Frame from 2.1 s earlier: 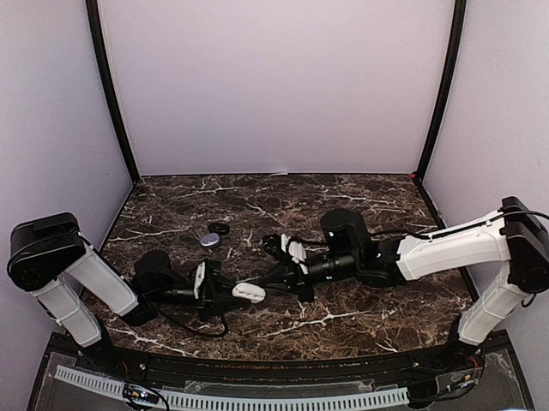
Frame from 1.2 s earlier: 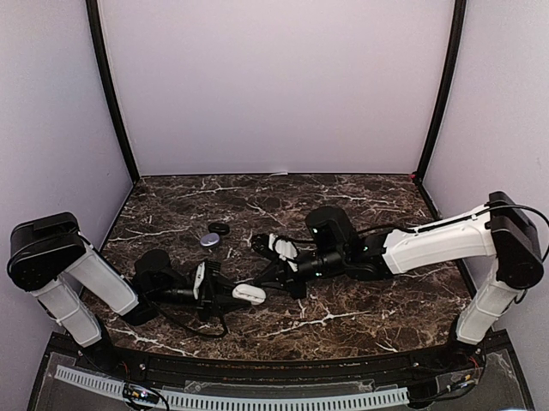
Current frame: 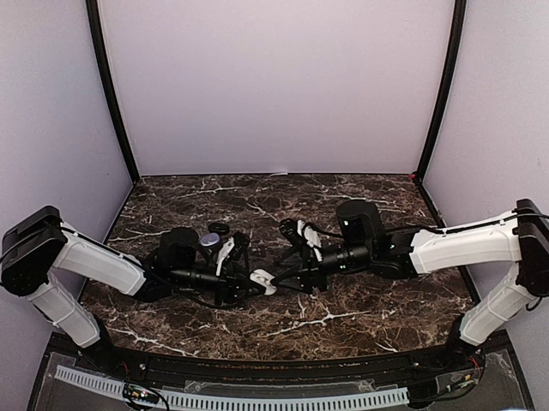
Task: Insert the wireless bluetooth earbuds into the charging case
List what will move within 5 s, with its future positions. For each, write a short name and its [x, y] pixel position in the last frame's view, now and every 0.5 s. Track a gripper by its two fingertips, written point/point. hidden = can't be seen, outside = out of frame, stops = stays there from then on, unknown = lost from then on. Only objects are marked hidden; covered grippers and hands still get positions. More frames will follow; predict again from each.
white earbud charging case: [262, 282] [262, 283] [262, 283] [263, 283] [264, 283] [264, 285] [264, 286] [264, 285] [264, 287] [265, 291] [264, 297]
robot's left gripper: [262, 284]/[263, 290] [261, 285]/[263, 291] [261, 284]/[263, 290] [261, 285]/[263, 290] [262, 286]/[263, 291] [261, 288]/[263, 293] [261, 289]/[262, 295] [263, 288]/[264, 293] [263, 289]/[262, 296] [263, 291]/[263, 298] [264, 296]/[262, 303]
robot's right gripper: [273, 282]/[275, 265] [263, 279]/[266, 265] [260, 280]/[264, 270] [265, 277]/[269, 264] [265, 276]/[270, 264] [262, 279]/[266, 268] [258, 283]/[263, 271] [277, 276]/[280, 266] [272, 275]/[272, 275] [264, 288]/[264, 288] [269, 289]/[269, 282]

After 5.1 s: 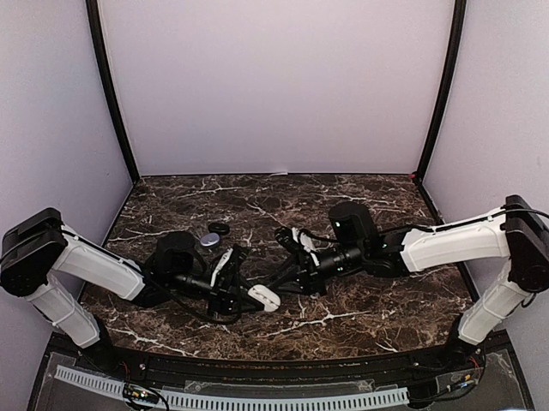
robot's right gripper: [272, 290]/[271, 281] [275, 298]/[272, 289] [270, 300]/[268, 295] [270, 302]/[270, 298] [269, 301]/[268, 296] [265, 306]/[265, 300] [265, 306]/[264, 301] [265, 303]/[266, 298] [265, 302]/[267, 294] [262, 302]/[265, 292] [263, 303]/[266, 289]

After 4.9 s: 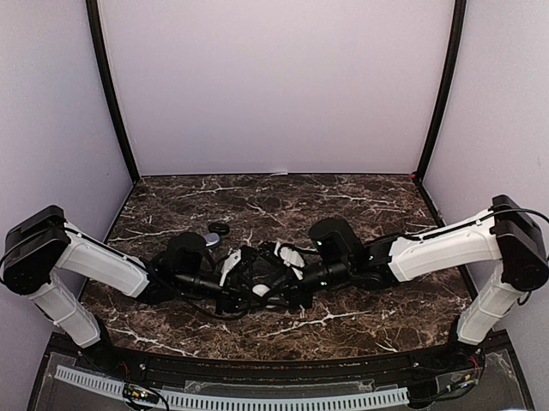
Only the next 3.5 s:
white earbud charging case: [263, 293] [267, 269] [264, 250] [264, 243] stops
robot's left gripper: [264, 294]/[265, 300] [259, 262]/[262, 266] [260, 254]/[264, 252] [260, 248]/[271, 240] [222, 250]/[243, 242] [149, 224]/[177, 224] [115, 225]/[146, 225] [123, 217]/[151, 219]
robot's right gripper: [262, 302]/[265, 290] [292, 280]/[300, 263] [301, 261]/[314, 248] [315, 256]/[328, 245] [339, 227]/[358, 219] [391, 208]/[424, 207] [400, 222]/[430, 218] [406, 216]/[435, 214]

